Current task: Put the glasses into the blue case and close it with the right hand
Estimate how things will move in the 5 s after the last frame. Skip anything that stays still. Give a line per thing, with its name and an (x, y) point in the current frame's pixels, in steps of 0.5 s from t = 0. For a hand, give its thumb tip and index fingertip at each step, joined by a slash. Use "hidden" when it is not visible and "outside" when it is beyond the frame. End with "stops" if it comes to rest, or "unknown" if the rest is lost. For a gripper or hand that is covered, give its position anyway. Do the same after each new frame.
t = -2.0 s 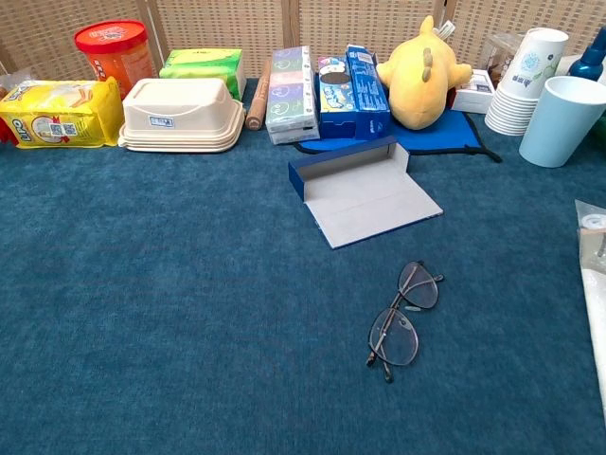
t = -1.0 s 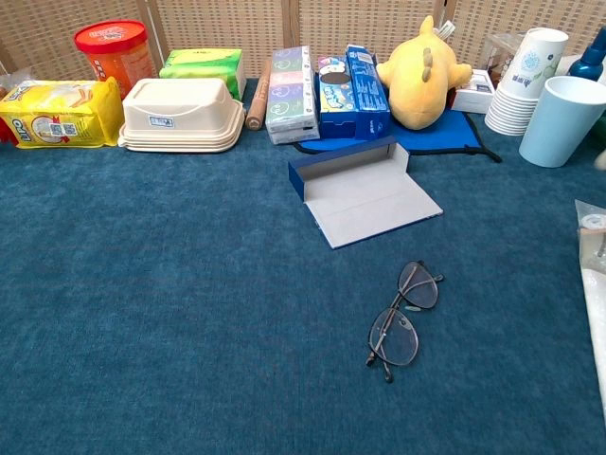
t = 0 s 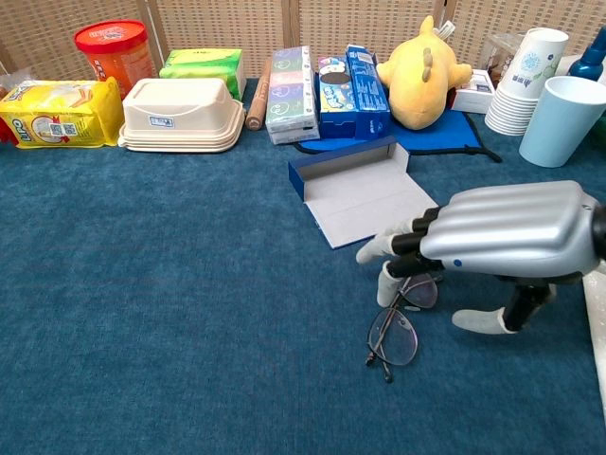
wire-framed glasses: (404, 318) (404, 318) (404, 318) (408, 318) (424, 318) (441, 320) (441, 324) (438, 327) (438, 328) (431, 327) (422, 323)
right robot hand: (454, 318)/(383, 303) (454, 320)/(359, 272) (434, 325)/(348, 282) (453, 327)/(377, 291) (478, 327)/(417, 300) (482, 325)/(436, 308) (469, 331)/(432, 315) (455, 334)/(429, 316) (446, 336)/(428, 317) (436, 334)/(424, 315) (425, 329)/(412, 312)

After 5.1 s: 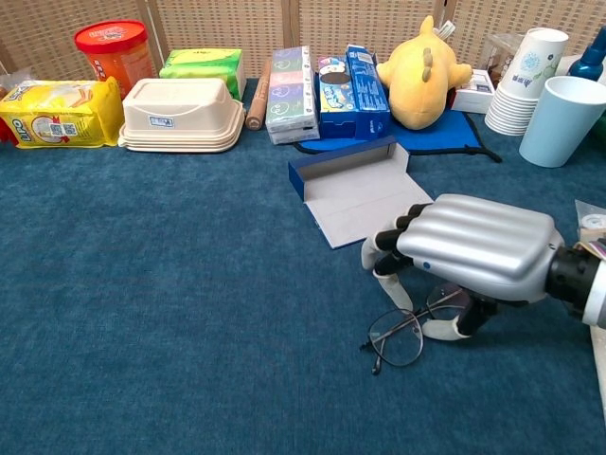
wire-framed glasses: (420, 322) (409, 312) (389, 286) (366, 228) (341, 186) (333, 181) (331, 177) (340, 168) (355, 160) (368, 158) (364, 164)
right robot hand: (423, 328)/(410, 312) (411, 320)/(405, 307) (389, 295)/(397, 284) (367, 236)/(376, 223) (340, 191)/(348, 177) (332, 186)/(337, 172) (330, 182)/(333, 169) (340, 172)/(341, 160) (355, 163)/(357, 151) (368, 161)/(368, 148) (367, 165)/(356, 152)

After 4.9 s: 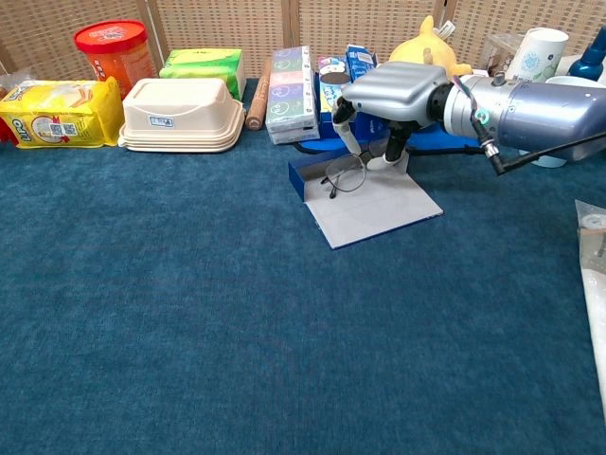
wire-framed glasses: (365, 164) (360, 163) (360, 163) (361, 164) (365, 170) (369, 181) (369, 181) (369, 181) (369, 181) (353, 179) (349, 178)
right robot hand: (368, 166)/(358, 153) (363, 162)/(347, 149) (378, 141)/(355, 132) (396, 141)/(372, 136) (411, 150)/(382, 143) (402, 151)/(356, 125) (390, 174)/(319, 118) (372, 182)/(300, 126) (374, 183)/(295, 132) (354, 182)/(283, 128) (350, 183)/(287, 124)

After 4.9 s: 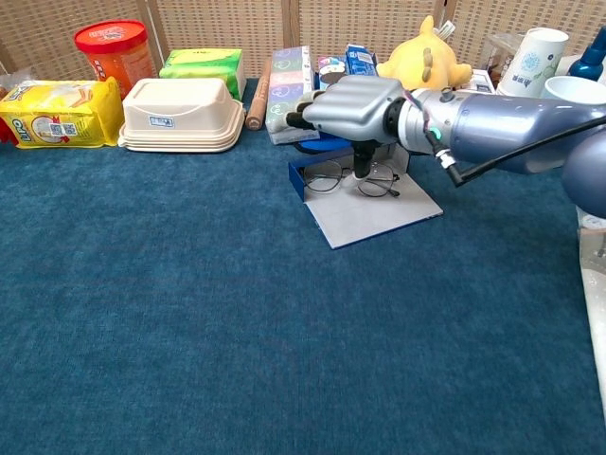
wire-framed glasses: (348, 178) (351, 178) (348, 175) (347, 174) (347, 173) (347, 173) (362, 183) (393, 205) (409, 238) (409, 271) (413, 312)
blue glasses case: (363, 191) (363, 191) (362, 191) (362, 191) (362, 191) (362, 191) (378, 202) (408, 228) (423, 267) (426, 304) (433, 349)
right robot hand: (345, 184)/(282, 124) (372, 182)/(304, 125) (370, 176)/(303, 121) (362, 168)/(292, 113) (345, 173)/(289, 133) (350, 177)/(302, 144) (367, 189)/(332, 157) (398, 211)/(368, 177) (421, 243)/(386, 202) (424, 280)/(383, 233) (435, 329)/(381, 269)

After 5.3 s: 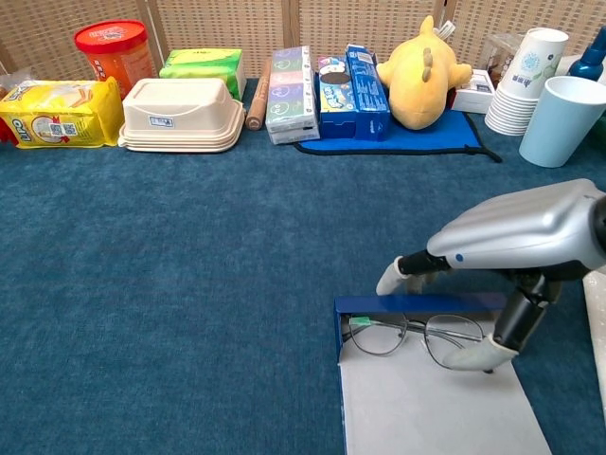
wire-framed glasses: (417, 338) (423, 370) (423, 370) (423, 370) (423, 370) (423, 370) (423, 364) (423, 360) stops
blue glasses case: (438, 378) (445, 410) stops
right robot hand: (444, 361)/(380, 292) (465, 399)/(385, 318) (438, 354)/(357, 261) (432, 359)/(350, 253) (434, 386)/(350, 269) (432, 397)/(345, 283) (435, 385)/(347, 279) (438, 383)/(348, 275) (466, 409)/(365, 290) (492, 435)/(386, 318) (507, 453)/(401, 350)

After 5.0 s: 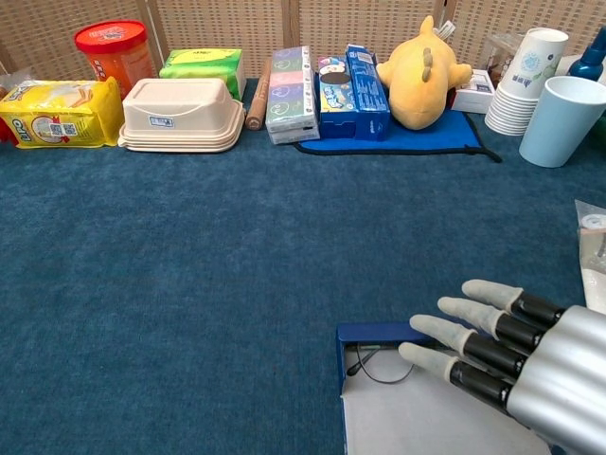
wire-framed glasses: (424, 359) (424, 359) (424, 359) (424, 359) (424, 359) (417, 341) (409, 323) (402, 309) (395, 306) (385, 303) (375, 300)
blue glasses case: (445, 410) (445, 410) (445, 410) (445, 410) (445, 410) (434, 390) (423, 361) (414, 333) (406, 329) (393, 320) (382, 309)
right robot hand: (507, 453)/(401, 350) (516, 453)/(413, 369) (508, 453)/(406, 380) (497, 453)/(395, 384) (473, 453)/(372, 387) (469, 453)/(362, 348) (475, 418)/(365, 300) (480, 367)/(398, 294) (462, 369)/(436, 346) (444, 355)/(439, 342) (430, 334)/(426, 319)

